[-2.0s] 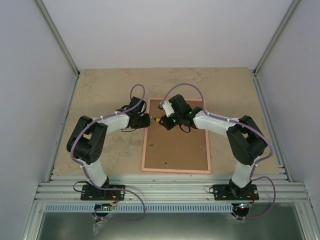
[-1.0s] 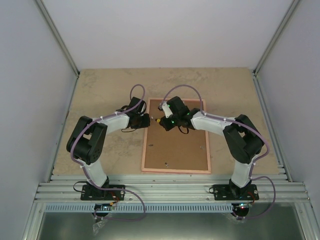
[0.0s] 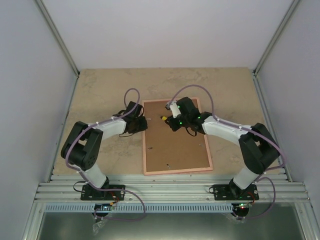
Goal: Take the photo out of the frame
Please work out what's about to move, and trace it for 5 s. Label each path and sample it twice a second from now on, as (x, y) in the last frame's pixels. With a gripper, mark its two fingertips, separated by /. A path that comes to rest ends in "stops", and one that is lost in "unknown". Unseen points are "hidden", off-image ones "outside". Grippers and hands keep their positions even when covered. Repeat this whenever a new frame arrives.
pink picture frame: (174, 134) (167, 134) (162, 134) (162, 134) (162, 134) (163, 133) (169, 130) (175, 128) (177, 130) stops
brown backing board: (174, 134) (167, 134) (162, 134) (162, 134) (162, 134) (163, 133) (169, 130) (175, 128) (177, 130) stops
yellow-handled screwdriver: (165, 119) (174, 120) (175, 118) (175, 118) (175, 118) (174, 120) (174, 120) (168, 123) (159, 125) (154, 127) (152, 127)
robot's left gripper: (143, 127)/(145, 126) (135, 137)/(136, 136) (128, 143)/(133, 138) (123, 115)/(134, 112) (130, 105)/(141, 105) (135, 107)/(142, 107) (137, 110)/(140, 110) (134, 125)/(137, 124) (138, 133)/(140, 132) stops
robot's right gripper: (166, 121)/(168, 120) (174, 123)/(177, 121) (176, 121)/(178, 119) (176, 121)/(179, 120) (176, 122)/(178, 120) (175, 123)/(178, 121) (175, 123)/(177, 122) (169, 126)/(171, 124) (159, 128)/(161, 126) (154, 129)/(156, 127) (153, 129)/(155, 127)

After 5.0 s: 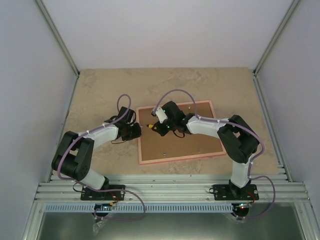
pink picture frame: (178, 131) (178, 131) (178, 131) (178, 131) (178, 131) (175, 131) (172, 131) stops
brown backing board: (178, 131) (178, 131) (178, 131) (178, 131) (178, 131) (175, 131) (172, 131) stops
yellow-handled screwdriver: (152, 127) (151, 129) (151, 129) (153, 130) (154, 130) (165, 126) (180, 119) (197, 116) (216, 122) (226, 128) (227, 134)
robot's left gripper: (138, 134)/(140, 133) (138, 134)/(140, 133) (138, 134)/(140, 133) (138, 134)/(140, 133) (137, 134)/(139, 134) (136, 135)/(138, 135) (133, 139)/(135, 138) (129, 135)/(132, 133) (126, 127)/(133, 124) (124, 132)/(133, 128) (123, 136)/(133, 132)
robot's right gripper: (153, 129)/(154, 127) (152, 131)/(154, 130) (153, 132)/(154, 130) (154, 132)/(156, 130) (156, 133)/(158, 131) (169, 124)/(171, 123) (181, 122)/(184, 121) (197, 118)/(200, 117) (217, 122)/(220, 123) (228, 130)/(231, 131) (227, 130)/(232, 134)

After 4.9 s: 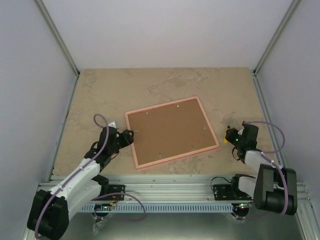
pink picture frame: (170, 130) (170, 130) (170, 130) (168, 129) (170, 121) (170, 116) stops
brown backing board: (170, 130) (170, 130) (170, 130) (168, 129) (170, 121) (170, 116) stops
robot's left gripper: (123, 136)/(133, 132) (124, 139)/(133, 134) (126, 147)/(135, 142) (128, 144)/(138, 139) (131, 127)/(142, 123) (128, 119)/(139, 114) (122, 129)/(133, 124) (126, 131)/(132, 129) (128, 130)/(132, 129) (129, 128)/(130, 128) (127, 132)/(132, 130)
robot's right gripper: (228, 130)/(232, 133) (223, 126)/(231, 129) (207, 134)/(216, 136) (204, 134)/(214, 135) (203, 129)/(213, 131) (201, 124)/(212, 125) (195, 125)/(207, 124) (182, 135)/(193, 131) (179, 136)/(190, 130) (174, 142)/(185, 133) (173, 142)/(183, 133)

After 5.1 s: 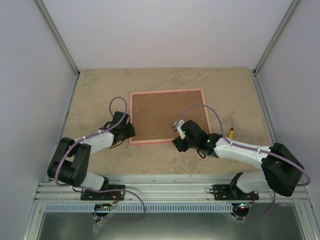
pink picture frame: (170, 116) (167, 116) (166, 116) (167, 117) (168, 116) (170, 112) (162, 106) (158, 104) (167, 109) (175, 116) (177, 124)
cat photo with white border: hidden hidden hidden hidden hidden hidden hidden hidden (171, 113) (175, 117) (177, 124)
robot's left gripper: (128, 131)/(132, 130) (130, 131)/(132, 130) (128, 131)/(130, 130) (128, 130)/(130, 129) (129, 128)/(131, 127) (117, 118)/(128, 113) (105, 118)/(116, 112) (106, 119)/(117, 112) (113, 120)/(124, 114) (118, 123)/(129, 117) (118, 123)/(130, 117)
robot's right gripper: (172, 142)/(183, 133) (169, 146)/(179, 135) (164, 152)/(171, 139) (165, 143)/(170, 134) (167, 136)/(168, 134) (170, 132)/(171, 129) (169, 127)/(172, 123) (166, 124)/(170, 120) (177, 121)/(180, 120) (189, 130)/(190, 131) (190, 135)/(190, 138)

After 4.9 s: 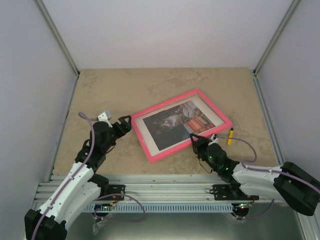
pink picture frame: (178, 124) (173, 125) (170, 129) (167, 133) (166, 134) (166, 134) (166, 134) (166, 137) stops
cat photo with white border: (178, 124) (173, 125) (170, 129) (167, 133) (166, 134) (166, 134) (166, 135) (166, 138) stops
robot's left gripper: (119, 123)/(130, 117) (118, 124)/(130, 117) (118, 125)/(129, 119) (118, 130)/(131, 122) (119, 137)/(132, 129) (120, 141)/(133, 133) (123, 143)/(136, 136) (124, 139)/(137, 134) (124, 136)/(138, 130) (123, 140)/(135, 135) (124, 143)/(134, 139)
robot's right gripper: (191, 134)/(191, 137) (184, 138)/(184, 141) (179, 153)/(183, 162) (182, 153)/(190, 163) (203, 126)/(216, 130) (202, 123)/(214, 124) (198, 129)/(209, 129) (198, 140)/(209, 141) (198, 144)/(209, 144) (199, 143)/(210, 143) (202, 141)/(212, 141)

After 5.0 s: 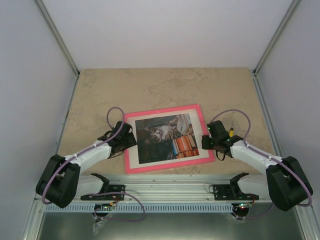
pink picture frame: (166, 137) (166, 137) (166, 137) (166, 136) (164, 131) (159, 121) (156, 116) (144, 109) (118, 108) (95, 109) (94, 113)
robot's left gripper: (123, 143)/(134, 139) (125, 142)/(132, 140) (125, 143)/(129, 142) (124, 142)/(128, 141) (122, 137)/(126, 136) (117, 129)/(121, 127) (115, 128)/(119, 126) (108, 129)/(111, 127) (88, 137)/(90, 133) (82, 144)/(83, 141) (82, 146)/(83, 142)
robot's right gripper: (202, 141)/(212, 141) (205, 142)/(209, 142) (205, 142)/(210, 142) (206, 140)/(210, 140) (204, 135)/(209, 135) (199, 123)/(203, 122) (192, 114)/(203, 112) (194, 117)/(206, 115) stops

